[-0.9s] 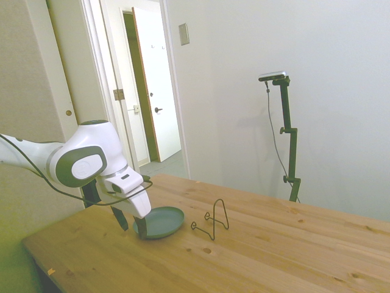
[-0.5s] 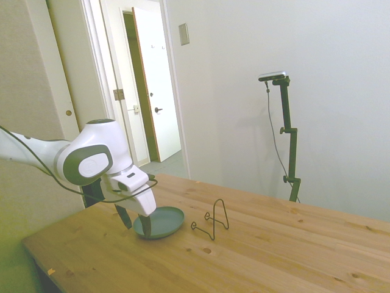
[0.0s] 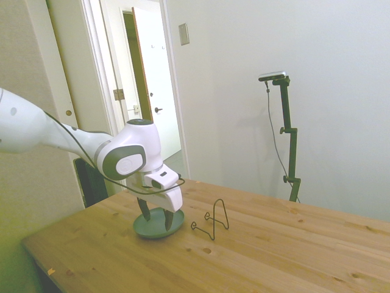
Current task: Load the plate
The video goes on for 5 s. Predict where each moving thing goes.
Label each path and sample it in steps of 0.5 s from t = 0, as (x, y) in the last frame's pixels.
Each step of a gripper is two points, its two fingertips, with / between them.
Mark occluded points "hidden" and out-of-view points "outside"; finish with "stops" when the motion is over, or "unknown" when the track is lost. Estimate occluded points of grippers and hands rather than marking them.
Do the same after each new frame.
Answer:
teal plate: (158, 222) (158, 222) (158, 222) (158, 222) (156, 223) (155, 221) (163, 212) (182, 193) (199, 183) (205, 188) (209, 193)
gripper: (168, 227)/(150, 218) (182, 229)/(163, 219) (186, 232)/(167, 221) (182, 233)/(170, 226) (178, 229)/(174, 227) (175, 223)/(175, 223) (176, 204)/(176, 204) (188, 171)/(188, 171) (207, 162)/(207, 162) (214, 164)/(214, 164) (209, 170)/(209, 170)

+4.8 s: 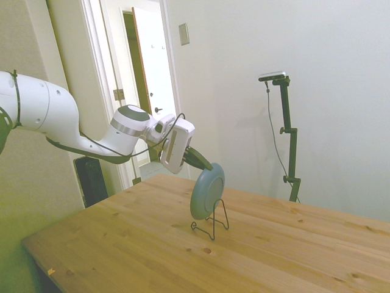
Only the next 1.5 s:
teal plate: (207, 191) (211, 196) (211, 200) (209, 204)
gripper: (209, 168)/(209, 168) (212, 172)/(212, 172) (215, 176)/(215, 176) (216, 177)/(216, 177)

